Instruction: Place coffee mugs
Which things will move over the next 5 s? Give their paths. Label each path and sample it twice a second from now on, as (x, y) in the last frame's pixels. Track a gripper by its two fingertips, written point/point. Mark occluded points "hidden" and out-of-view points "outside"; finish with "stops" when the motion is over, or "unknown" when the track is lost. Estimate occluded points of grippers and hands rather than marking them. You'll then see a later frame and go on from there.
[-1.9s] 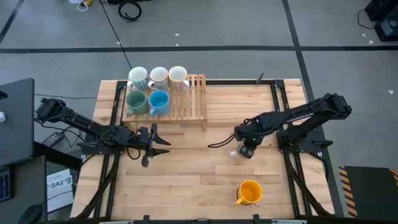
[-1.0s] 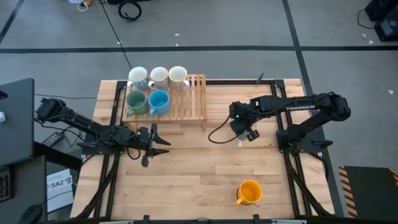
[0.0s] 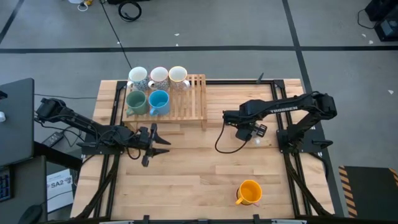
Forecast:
robot's right gripper: (245, 130)/(243, 129) (239, 130)/(237, 129) (238, 130)/(235, 129) (239, 131)/(234, 128) (238, 130)/(234, 126) (239, 124)/(235, 120) (244, 121)/(246, 115) (253, 135)/(256, 130) (253, 140)/(257, 137) (251, 143)/(255, 140) (249, 142)/(254, 140)

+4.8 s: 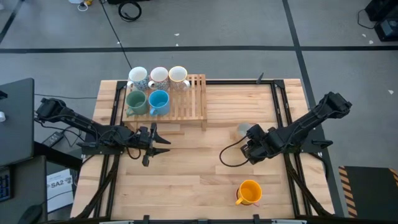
white mug with yellow pattern: (244, 133) (244, 133) (244, 133) (244, 133) (244, 133) (244, 133) (243, 132) (242, 124) (231, 101) (220, 79) (210, 66)
robot's right gripper: (250, 142)/(254, 139) (249, 142)/(254, 140) (247, 143)/(252, 141) (247, 141)/(252, 139) (247, 142)/(252, 140) (248, 141)/(251, 140) (249, 141)/(251, 139) (249, 134)/(251, 133) (241, 117)/(243, 115) (224, 87)/(226, 85) (214, 73)/(216, 72)

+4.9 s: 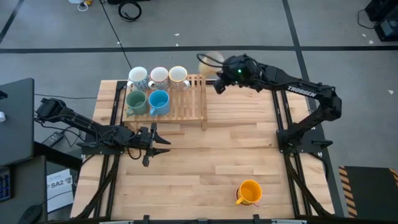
white mug with yellow pattern: (211, 65) (205, 70) (198, 74) (198, 76) stops
robot's right gripper: (217, 74)/(219, 72) (208, 77)/(210, 75) (205, 82)/(207, 80) (206, 84)/(208, 82) (205, 85)/(206, 83) (204, 85)/(206, 83) (202, 85)/(205, 82) (201, 86)/(205, 80) (201, 86)/(206, 80) (201, 82)/(206, 75) (213, 80)/(217, 73)

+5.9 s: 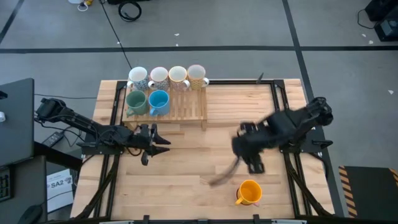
solid yellow mug: (249, 192) (249, 192) (249, 192) (249, 193) (248, 193) (246, 194) (247, 191) (243, 180) (231, 157) (229, 152) (232, 153)
robot's left gripper: (171, 143)/(170, 149) (171, 138)/(170, 143) (171, 138)/(170, 143) (171, 138)/(170, 143) (171, 138)/(170, 143) (171, 138)/(170, 144) (171, 138)/(170, 144) (171, 138)/(170, 144) (183, 144)/(183, 151) (201, 152)/(201, 160) (205, 156)/(206, 163)
robot's right gripper: (242, 159)/(240, 149) (260, 175)/(255, 166) (249, 187)/(247, 178) (247, 189)/(245, 180) (247, 187)/(246, 182) (246, 185)/(246, 184) (248, 185)/(248, 183) (236, 168)/(236, 167) (226, 146)/(225, 145) (227, 145)/(227, 144) (231, 148)/(231, 147)

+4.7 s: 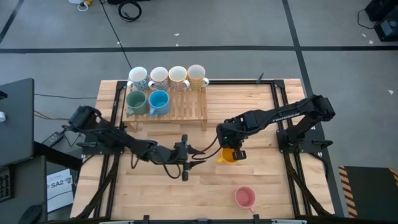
solid yellow mug: (230, 152) (233, 154) (235, 154) (236, 155) stops
robot's right gripper: (228, 147)/(228, 146) (232, 148)/(232, 147) (232, 149)/(232, 147) (230, 151)/(229, 150) (231, 155)/(230, 155) (232, 154)/(229, 153) (231, 153)/(228, 151) (230, 154)/(226, 152) (231, 155)/(228, 152) (250, 153)/(250, 148) (252, 153)/(253, 149)

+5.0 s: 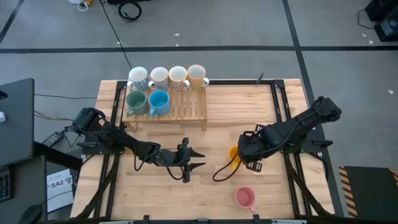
solid yellow mug: (238, 156) (238, 156) (238, 156) (236, 156) (235, 156) (234, 157) (230, 146) stops
robot's right gripper: (252, 153)/(253, 149) (249, 151)/(251, 148) (244, 154)/(246, 151) (244, 154)/(246, 151) (244, 154)/(246, 151) (235, 150)/(235, 149) (230, 139)/(231, 138) (231, 139)/(231, 136) (231, 140)/(230, 134) (233, 134)/(233, 127) (244, 142)/(246, 135)

